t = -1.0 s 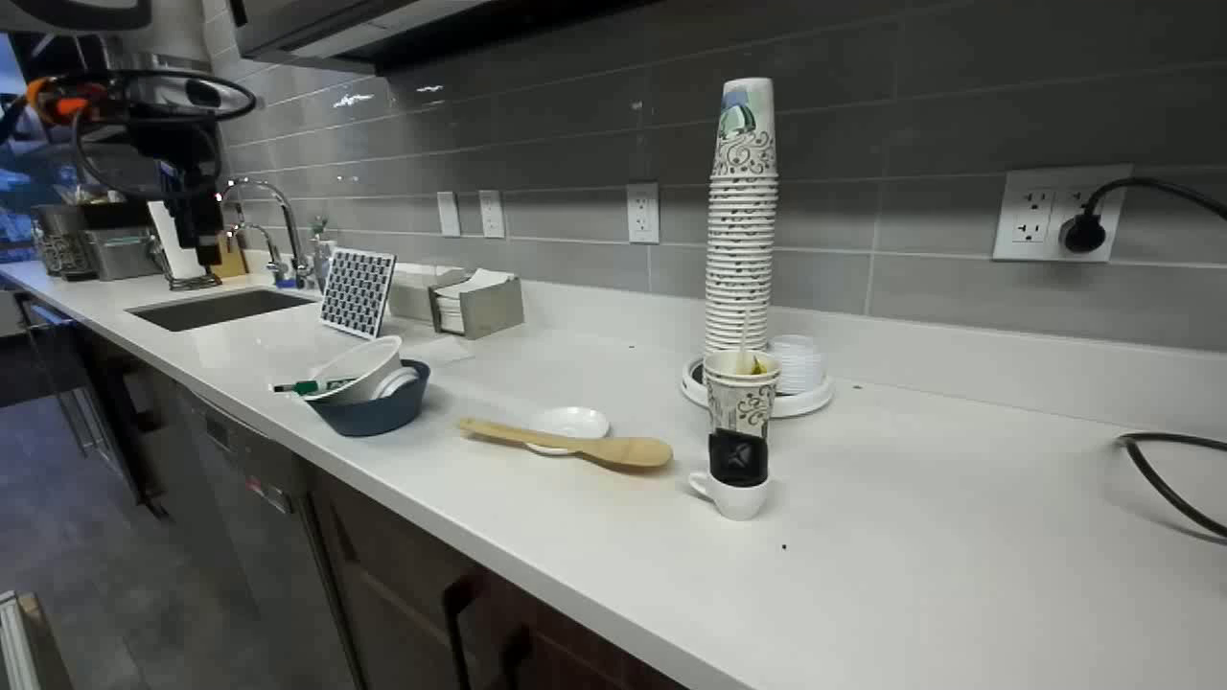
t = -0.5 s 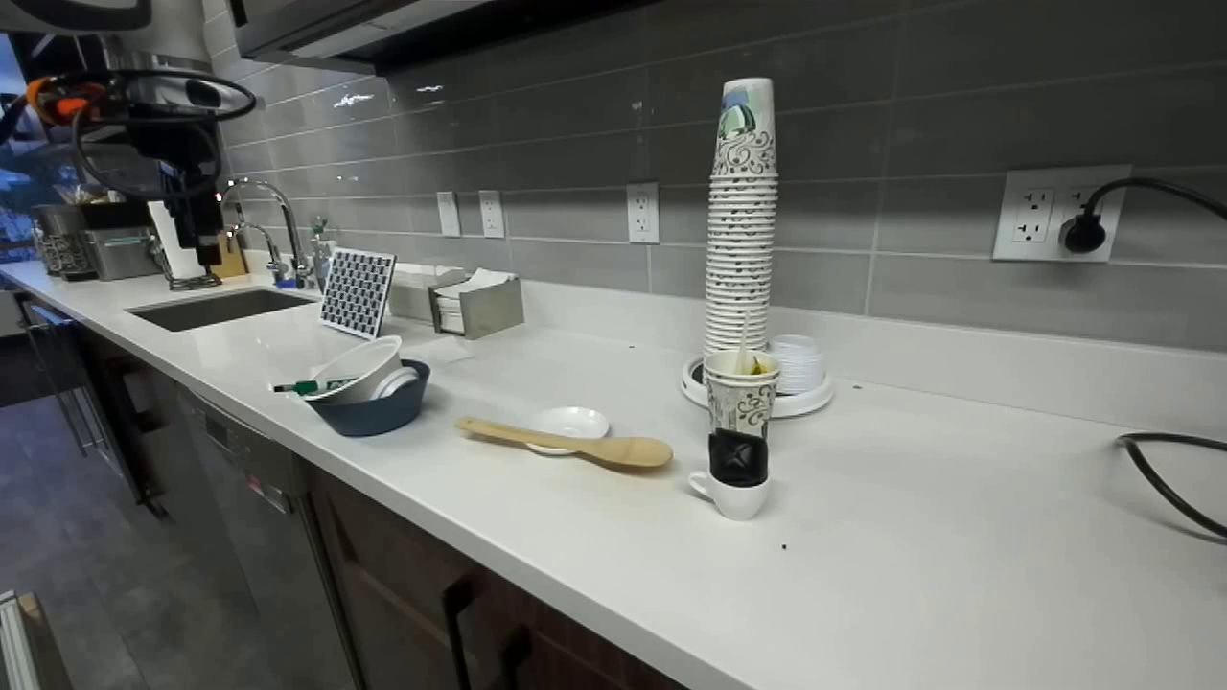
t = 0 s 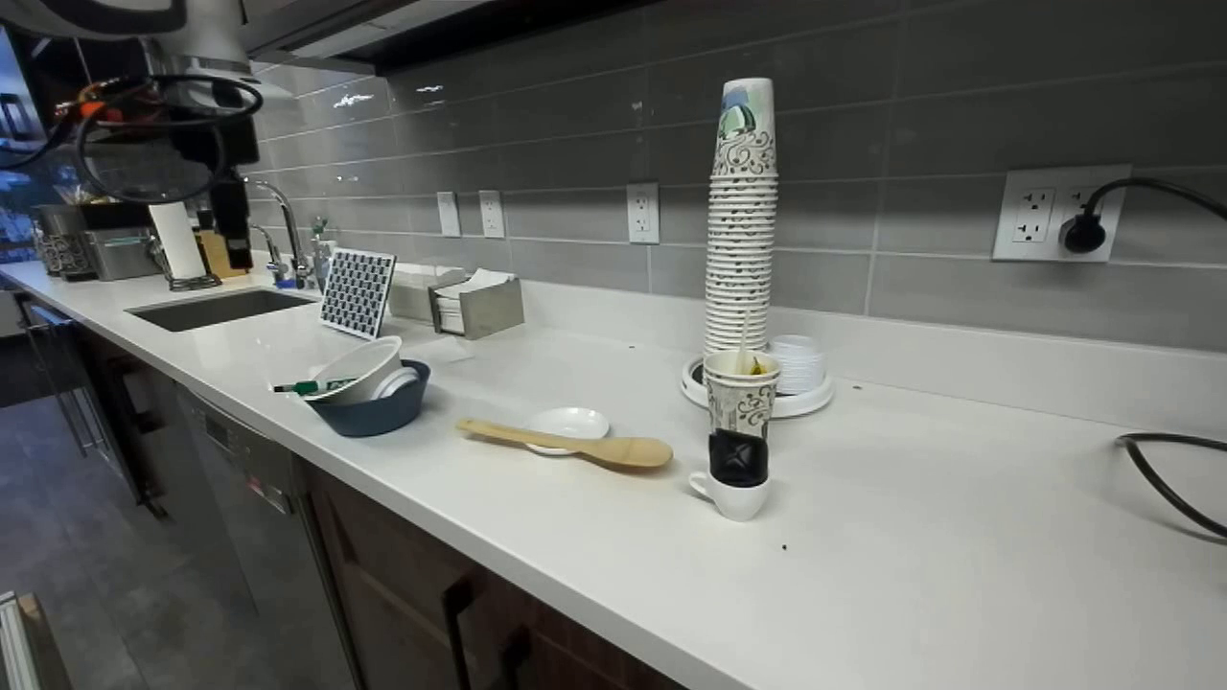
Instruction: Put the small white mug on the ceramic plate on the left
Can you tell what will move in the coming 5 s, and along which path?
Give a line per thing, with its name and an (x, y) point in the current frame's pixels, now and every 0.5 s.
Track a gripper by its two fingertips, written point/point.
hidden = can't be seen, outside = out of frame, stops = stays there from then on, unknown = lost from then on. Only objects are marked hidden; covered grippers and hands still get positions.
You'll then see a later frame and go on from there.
gripper: (245, 267)/(245, 249) (369, 296)/(387, 270) (398, 297)/(424, 272) (400, 299)/(426, 273) (499, 371)/(534, 345) (554, 447)/(598, 419) (591, 463)/(636, 428) (656, 496)/(691, 457) (681, 488)/(704, 458) (697, 500)/(713, 481) (714, 492)/(718, 488)

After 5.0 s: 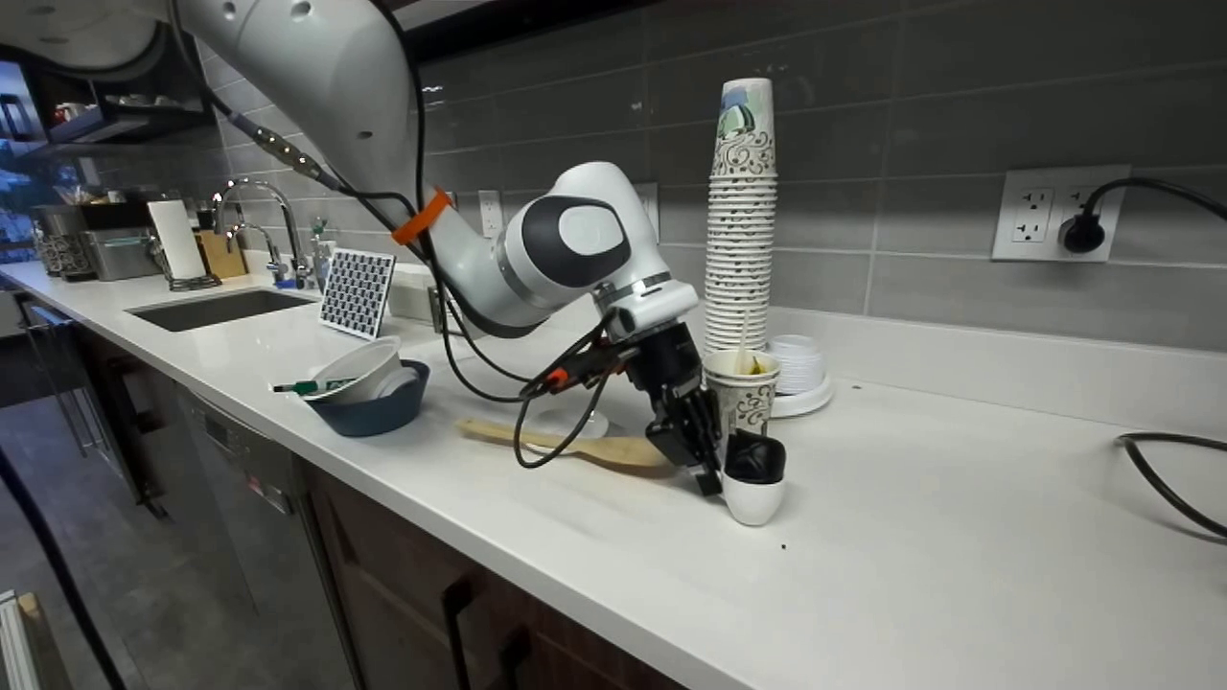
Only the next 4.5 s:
small white mug with black contents: (752, 487) (746, 458) (675, 411) (574, 357) (542, 344) (544, 350) (550, 383) (561, 398) (568, 407) (568, 410)
gripper: (714, 492)/(718, 488) (710, 468)/(714, 464) (644, 420)/(648, 416) (538, 362)/(541, 358) (509, 354)/(511, 351) (515, 362)/(518, 359) (523, 391)/(526, 387) (533, 403)/(537, 400) (543, 415)/(547, 412) (531, 412)/(551, 397)

